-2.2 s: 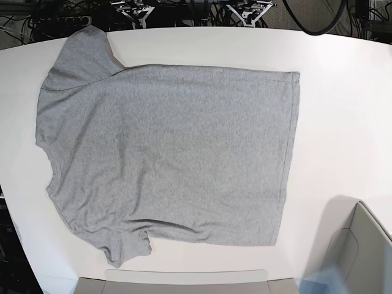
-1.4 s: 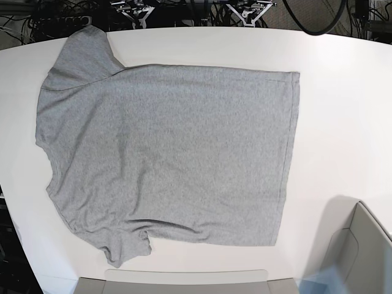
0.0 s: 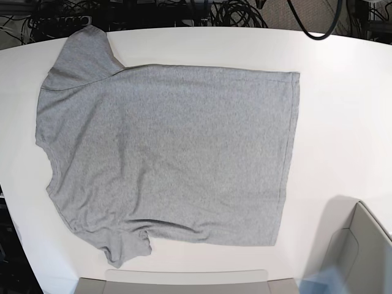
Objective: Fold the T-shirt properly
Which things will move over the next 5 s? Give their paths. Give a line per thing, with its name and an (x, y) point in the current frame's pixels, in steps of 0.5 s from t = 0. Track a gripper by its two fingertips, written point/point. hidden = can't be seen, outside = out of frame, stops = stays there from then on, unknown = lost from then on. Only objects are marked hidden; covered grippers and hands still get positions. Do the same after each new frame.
grey T-shirt: (162, 149) (162, 149) (162, 149) (162, 149) (162, 149) (162, 149) (162, 149) (165, 143) (172, 132) (175, 132) (175, 143)
robot's left gripper: outside (274, 12)/(274, 12) (274, 12)/(274, 12) (273, 13)/(273, 13) (297, 44)/(297, 44) (306, 69)/(297, 76) (288, 75)/(280, 80) (289, 70)/(288, 70) (307, 46)/(306, 46) (308, 65)/(307, 66) (305, 105)/(305, 105)
robot's right gripper: outside (89, 16)/(78, 17) (52, 46)/(43, 42) (71, 65)/(64, 61) (85, 54)/(79, 50) (85, 54)/(78, 50) (85, 53)/(79, 50) (86, 41)/(85, 41) (66, 43)/(66, 43) (70, 61)/(70, 60) (75, 100)/(75, 100)

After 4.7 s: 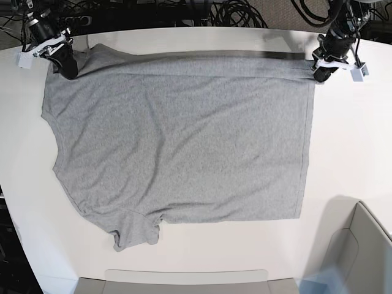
grey T-shirt: (175, 136) (175, 147) (176, 157) (178, 161) (178, 162) (178, 162) (178, 163) (184, 150) (191, 124) (195, 114) (197, 112)
robot's left gripper: (313, 76)/(312, 76) (308, 113)/(307, 113) (310, 131)/(309, 132) (312, 145)/(312, 146) (309, 142)/(304, 147) (289, 140)/(289, 140) (271, 120)/(271, 121) (286, 82)/(286, 82) (305, 47)/(305, 47) (311, 42)/(311, 42) (325, 62)/(325, 62)
robot's right gripper: (71, 77)/(70, 77) (78, 113)/(77, 113) (67, 141)/(66, 141) (67, 153)/(67, 153) (74, 160)/(62, 160) (70, 143)/(69, 143) (73, 128)/(73, 128) (82, 106)/(81, 106) (78, 83)/(77, 83) (77, 83)/(77, 83) (65, 117)/(64, 118)

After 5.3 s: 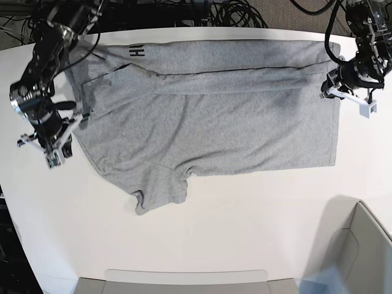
robot's left gripper: (322, 89)/(322, 89) (310, 101)/(310, 101) (311, 104)/(310, 104) (309, 104)/(309, 104) (308, 104)/(308, 104) (307, 104)/(307, 104) (309, 121)/(308, 122) (307, 120)/(306, 121) (307, 120)/(306, 121) (314, 134)/(309, 137) (328, 165)/(320, 168)
robot's right gripper: (68, 155)/(67, 155) (108, 179)/(107, 179) (89, 155)/(88, 155) (105, 192)/(90, 197) (114, 188)/(100, 189) (132, 187)/(118, 190) (130, 186)/(116, 190) (142, 208)/(127, 213) (131, 189)/(117, 192) (132, 185)/(122, 188) (131, 183)/(119, 187)

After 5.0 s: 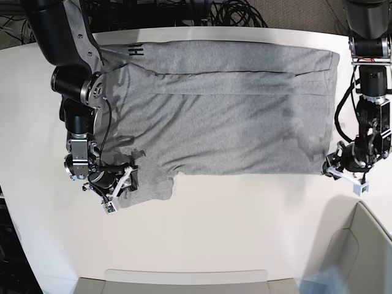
grey T-shirt: (193, 111) (193, 111) (192, 112) (189, 114) (185, 113) (184, 104) (186, 97) (188, 92) (191, 87) (190, 85) (190, 84)
robot's left gripper: (328, 165)/(320, 168) (324, 160)/(314, 160) (311, 161)/(302, 161) (306, 156)/(306, 156) (316, 145)/(315, 145) (325, 133)/(324, 133) (323, 122)/(322, 121) (330, 106)/(329, 106) (328, 93)/(327, 92) (327, 85)/(326, 84) (342, 90)/(331, 84)
robot's right gripper: (131, 183)/(119, 187) (131, 183)/(119, 187) (131, 183)/(119, 187) (120, 194)/(119, 194) (119, 195)/(117, 196) (112, 172)/(110, 173) (98, 161)/(97, 162) (99, 133)/(97, 134) (102, 105)/(100, 106) (94, 92)/(92, 92) (100, 89)/(88, 93)

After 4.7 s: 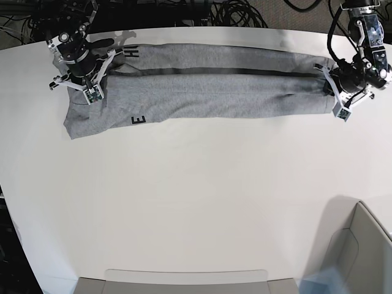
grey T-shirt: (190, 84) (190, 84) (190, 85) (189, 86) (187, 91) (203, 104) (219, 96) (216, 96) (205, 96) (200, 96) (198, 96)
robot's left gripper: (329, 85)/(324, 82) (345, 87)/(327, 79) (341, 80)/(324, 75) (310, 77)/(295, 72) (297, 88)/(296, 87) (333, 98)/(332, 97) (354, 91)/(352, 90) (338, 100)/(336, 99) (291, 92)/(289, 91) (250, 87)/(248, 85) (238, 86)/(236, 84)
robot's right gripper: (95, 91)/(93, 91) (101, 89)/(87, 94) (101, 90)/(87, 95) (100, 92)/(87, 97) (100, 94)/(87, 99) (108, 107)/(94, 111) (110, 111)/(96, 116) (110, 111)/(96, 115) (110, 111)/(96, 116) (112, 108)/(98, 113) (112, 108)/(98, 113)

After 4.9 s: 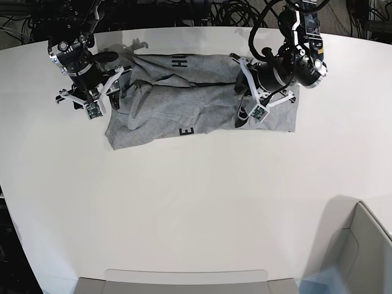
grey T-shirt: (198, 96) (197, 96) (197, 96) (197, 96) (197, 96) (197, 96) (197, 96) (197, 96) (197, 99) (171, 110) (165, 116)
robot's left gripper: (238, 84)/(236, 83) (236, 91)/(230, 87) (237, 96)/(236, 95) (248, 94)/(247, 94) (206, 89)/(206, 89) (210, 103)/(210, 103) (211, 96)/(211, 96) (217, 91)/(217, 91) (217, 89)/(217, 89) (218, 91)/(217, 91) (274, 87)/(274, 87)
robot's right gripper: (112, 108)/(98, 113) (112, 108)/(98, 113) (112, 110)/(98, 114) (112, 112)/(98, 116) (113, 118)/(99, 122) (79, 115)/(67, 117) (81, 96)/(72, 96) (130, 102)/(121, 104) (135, 104)/(133, 105) (92, 127)/(91, 127) (120, 146)/(118, 147)

